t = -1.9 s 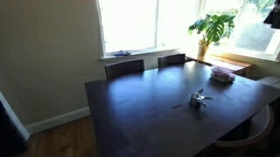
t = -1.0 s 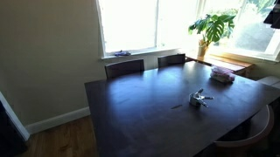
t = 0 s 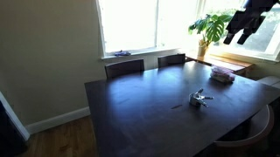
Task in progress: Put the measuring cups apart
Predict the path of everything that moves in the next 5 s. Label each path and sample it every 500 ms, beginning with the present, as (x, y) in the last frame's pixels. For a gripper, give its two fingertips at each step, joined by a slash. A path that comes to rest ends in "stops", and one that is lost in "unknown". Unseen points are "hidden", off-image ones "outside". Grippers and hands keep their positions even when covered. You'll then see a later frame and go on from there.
gripper: (239, 43)/(227, 44) (228, 54)/(215, 55) (228, 55)/(215, 56) (227, 62)/(214, 63) (219, 71)/(207, 73) (219, 72)/(207, 74) (216, 83)/(204, 85) (210, 88)/(199, 92) (209, 90)/(198, 93) (209, 94)/(198, 98) (209, 97)/(198, 100)

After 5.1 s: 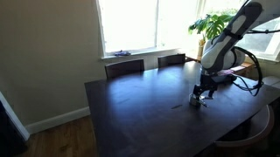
smallest metal measuring cup: (198, 99) (198, 99) (198, 99) (198, 99) (198, 99) (198, 99) (196, 97) (193, 94) (188, 99) (183, 106) (185, 111)
gripper: (210, 97)/(198, 100) (210, 101)/(198, 104) (209, 102)/(197, 105) (207, 102)/(197, 104) (204, 101)/(198, 102) (202, 101)/(199, 102) (202, 99)/(199, 100) (200, 93)/(197, 95) (193, 99)/(191, 101) (188, 108)/(186, 110) (189, 108)/(186, 111)

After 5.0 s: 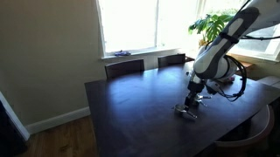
gripper: (189, 108)/(186, 111) (192, 96)/(188, 101) (203, 84)/(200, 89) (208, 83)/(205, 89) (208, 89)/(204, 96) (206, 92)/(202, 99) (204, 94)/(201, 100) (204, 92)/(202, 98) (207, 93)/(207, 98) stops

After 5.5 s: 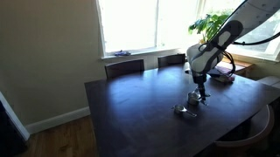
small metal measuring cup: (199, 96) (197, 96) (196, 95) (198, 90) (198, 83) (197, 79) (197, 81) (198, 85) (200, 89) stops
medium metal measuring cup: (194, 95) (193, 94) (192, 93) (193, 88) (193, 82) (193, 78) (195, 80) (197, 84) (198, 89) (199, 91) (199, 91)
gripper: (203, 95)/(204, 100) (202, 97)/(203, 99) (201, 96)/(201, 98) (201, 91)/(202, 93) (202, 84)/(202, 87) (200, 80)/(199, 82) (201, 83)/(199, 84) (202, 88)/(199, 89) (204, 94)/(201, 94) (204, 94)/(199, 95) (206, 86)/(197, 88)

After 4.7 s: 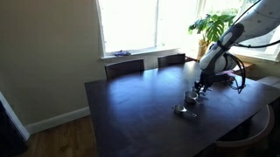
small metal measuring cup: (202, 90) (202, 90) (202, 90) (202, 90) (202, 90) (202, 90) (202, 90) (201, 90) (200, 88) (199, 86) (197, 83)
gripper: (204, 92)/(198, 93) (206, 83)/(197, 85) (208, 78)/(200, 82) (208, 81)/(201, 85) (209, 84)/(203, 89) (209, 83)/(205, 89) (206, 86)/(204, 91) (206, 88)/(205, 93) (204, 90)/(204, 92) (202, 90)/(202, 91) (199, 85)/(199, 86)

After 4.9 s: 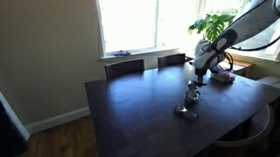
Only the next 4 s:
small metal measuring cup: (198, 84) (196, 80) (189, 83) (183, 87) (181, 91) (181, 97) (179, 98) (175, 98) (175, 99)
gripper: (200, 87)/(200, 88) (198, 83)/(198, 83) (191, 86)/(191, 87) (185, 90)/(185, 91) (182, 91)/(182, 91) (182, 100)/(182, 100) (179, 100)/(179, 100) (176, 96)/(176, 100) (176, 91)/(175, 100)

